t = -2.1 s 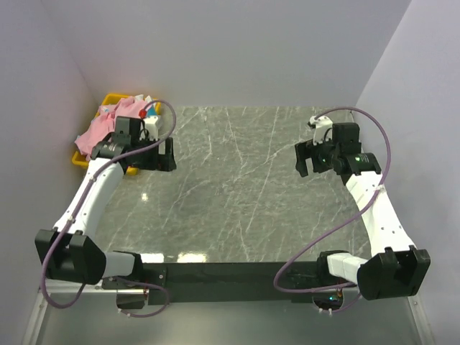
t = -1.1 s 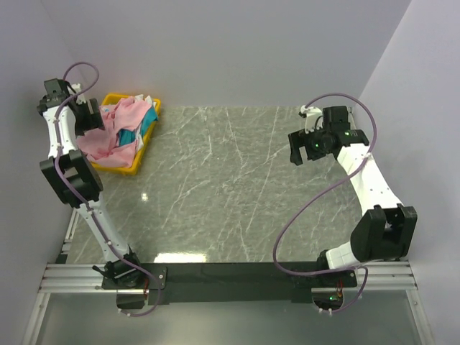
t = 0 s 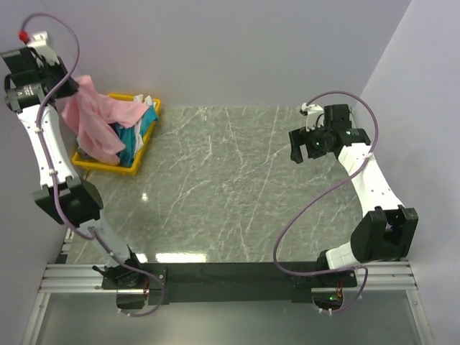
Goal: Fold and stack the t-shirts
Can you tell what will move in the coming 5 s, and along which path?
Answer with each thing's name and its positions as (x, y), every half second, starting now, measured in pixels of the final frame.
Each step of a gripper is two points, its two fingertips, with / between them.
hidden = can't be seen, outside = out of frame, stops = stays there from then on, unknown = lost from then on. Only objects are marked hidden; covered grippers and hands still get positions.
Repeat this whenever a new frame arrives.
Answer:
pink t-shirt: (99, 119) (154, 101) (242, 154) (237, 183) (237, 183) (237, 179) (238, 172) (238, 170) (240, 171) stops
robot's left gripper: (79, 84)/(79, 84) (175, 47)/(175, 47) (205, 132)/(211, 136) (183, 167)/(195, 173) (187, 199)/(202, 204) (200, 202)/(210, 203) (182, 152)/(182, 152) (180, 167)/(190, 172) (200, 198)/(207, 209) (206, 206)/(208, 208) (205, 206)/(205, 206)
robot's right gripper: (292, 157)/(312, 150) (302, 146)/(324, 140) (314, 149)/(337, 144) (292, 183)/(307, 175) (273, 183)/(284, 176) (283, 179)/(283, 179) (305, 181)/(305, 181) (304, 188)/(304, 188) (307, 195)/(307, 195) (308, 200)/(320, 194) (314, 196)/(321, 194)

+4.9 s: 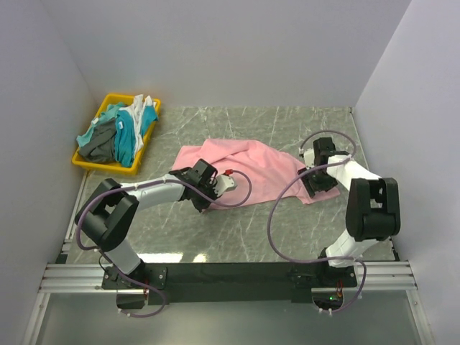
pink t-shirt: (242, 172) (248, 154) (255, 134) (258, 133) (269, 145) (262, 187) (256, 177) (249, 153) (241, 129) (234, 131) (230, 142)
robot's left gripper: (206, 206)/(207, 207) (195, 189)/(195, 189) (184, 109)/(184, 109) (175, 105)/(175, 105) (153, 117)/(153, 117) (155, 134)/(155, 134) (177, 132)/(177, 132) (173, 61)/(173, 61) (172, 105)/(172, 105) (170, 150)/(170, 150) (162, 175)/(162, 175)
robot's right gripper: (311, 197)/(324, 191) (317, 191)/(317, 191) (329, 105)/(329, 105) (339, 105)/(339, 105) (385, 105)/(385, 105) (386, 120)/(386, 120) (316, 114)/(316, 114) (325, 47)/(325, 47) (309, 89)/(309, 89) (305, 130)/(305, 130) (304, 158)/(304, 158)

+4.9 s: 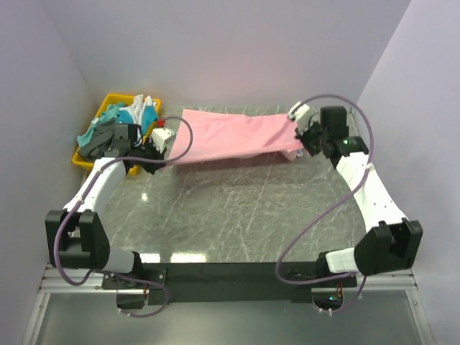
pink t-shirt: (234, 136) (218, 166) (218, 167) (219, 167) (219, 167) (221, 166) (222, 165) (224, 168) (227, 173) (231, 179) (234, 187)
robot's left gripper: (164, 164)/(164, 164) (145, 195)/(150, 203) (147, 172)/(154, 179) (158, 170)/(165, 178) (182, 177)/(189, 183) (171, 179)/(179, 184) (168, 184)/(176, 188) (166, 191)/(174, 195) (162, 187)/(170, 193) (161, 188)/(169, 194) (166, 206)/(170, 211)
robot's right gripper: (306, 143)/(306, 143) (300, 196)/(309, 177) (278, 156)/(286, 151) (282, 160)/(288, 157) (286, 149)/(298, 141) (254, 203)/(260, 191) (261, 205)/(261, 205) (281, 220)/(281, 220) (295, 230)/(295, 226) (275, 202)/(280, 195) (287, 217)/(291, 211)

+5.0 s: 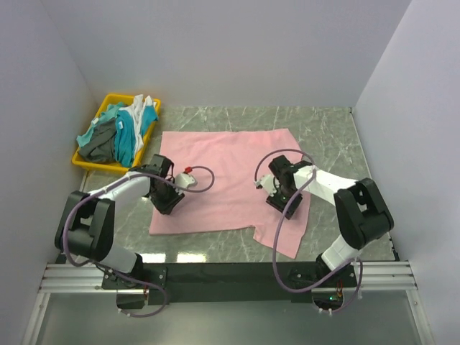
pink t-shirt: (234, 188) (233, 189) (232, 189) (232, 189) (232, 189) (231, 191) (229, 198) (229, 198) (229, 198) (229, 198) (231, 192)
robot's left gripper: (166, 208)/(170, 213) (166, 172)/(173, 179) (167, 159)/(175, 164) (166, 160)/(175, 164) (166, 161)/(175, 165) (166, 167)/(175, 172) stops
robot's right gripper: (288, 218)/(292, 212) (287, 158)/(292, 154) (278, 127)/(288, 124) (277, 131)/(286, 129) (280, 133)/(280, 133) (273, 146)/(273, 146) (269, 174)/(272, 170) (272, 168)/(276, 167) (272, 174)/(276, 173) (272, 173)/(272, 173) (278, 138)/(278, 138)

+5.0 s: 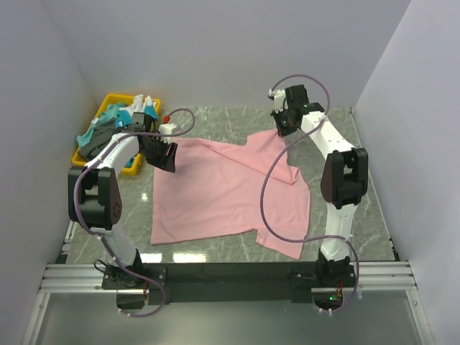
pink t-shirt: (231, 192) (237, 186) (239, 184) (239, 184) (237, 182) (237, 182) (238, 183) (241, 187) stops
robot's left gripper: (166, 167)/(175, 171) (166, 159)/(176, 162) (169, 137)/(178, 140) (171, 144)/(177, 144) (169, 139)/(176, 140) (160, 143)/(173, 147) (159, 185)/(169, 190) (163, 197)/(171, 205) (163, 157)/(173, 163) (163, 140)/(174, 143) (162, 137)/(174, 138)
robot's right gripper: (279, 135)/(279, 135) (284, 113)/(289, 110) (285, 119)/(296, 114) (281, 149)/(285, 147) (289, 137)/(293, 136) (288, 140)/(305, 133) (289, 177)/(300, 171) (297, 189)/(306, 182) (291, 134)/(302, 130) (287, 121)/(297, 120) (278, 121)/(288, 118)

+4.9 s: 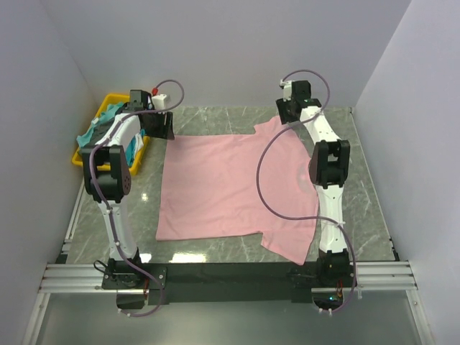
robot's left gripper: (163, 136)/(174, 138) (162, 137)/(174, 139) (163, 139)/(174, 141) (162, 140)/(174, 142) (162, 138)/(174, 140) (173, 150)/(184, 154) (172, 137)/(183, 140) (173, 137)/(183, 141) (173, 138)/(184, 141) stops
robot's right gripper: (281, 121)/(291, 118) (276, 128)/(286, 124) (291, 123)/(300, 118) (282, 129)/(289, 123) (287, 132)/(293, 126) (288, 134)/(290, 133) (288, 137)/(288, 137) (288, 145)/(289, 144) (287, 126)/(295, 123) (282, 117)/(293, 117) (283, 127)/(292, 127)

